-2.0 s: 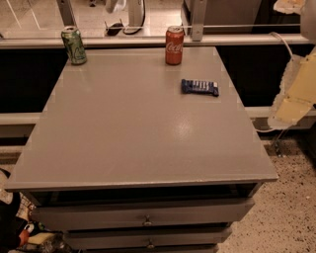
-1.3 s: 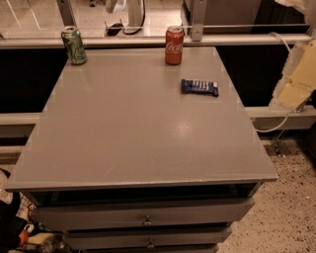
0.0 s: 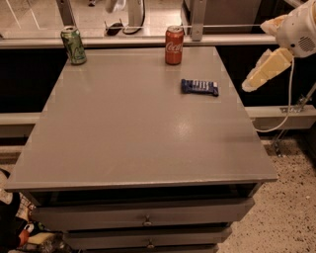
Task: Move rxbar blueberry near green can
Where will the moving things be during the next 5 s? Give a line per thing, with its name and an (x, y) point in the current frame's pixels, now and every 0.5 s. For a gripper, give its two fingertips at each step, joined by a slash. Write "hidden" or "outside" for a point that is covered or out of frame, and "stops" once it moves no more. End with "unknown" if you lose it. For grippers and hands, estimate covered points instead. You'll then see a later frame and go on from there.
robot gripper with yellow fingers: (246, 87)/(262, 26) (236, 96)/(250, 49) (231, 100)/(243, 59) (227, 101)/(238, 63) (220, 101)/(229, 68) (217, 100)/(223, 69) stops

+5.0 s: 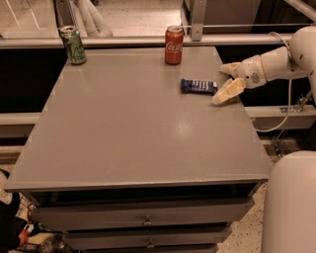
robot gripper with yellow fingers: (215, 101)/(222, 68) (220, 94)/(225, 59) (221, 94)/(224, 58) (220, 97)/(222, 60) (219, 100)/(219, 62) (216, 103)/(215, 66) (212, 106)/(210, 70) (209, 103)/(208, 71) (207, 101)/(206, 72) (203, 91)/(203, 79) (202, 91)/(202, 79)

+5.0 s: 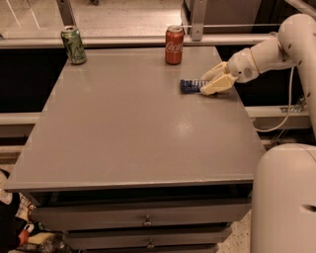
blue rxbar blueberry bar: (199, 87) (197, 77) (190, 65) (175, 60) (159, 56) (144, 52) (128, 47) (115, 53) (106, 58) (109, 64) (113, 70)
robot gripper with yellow fingers: (202, 91)/(202, 79) (201, 81)/(202, 69) (193, 68)/(196, 56) (178, 64)/(181, 51) (163, 60)/(166, 47) (147, 55)/(151, 43) (132, 51)/(136, 39) (118, 56)/(121, 43) (109, 61)/(111, 48) stops

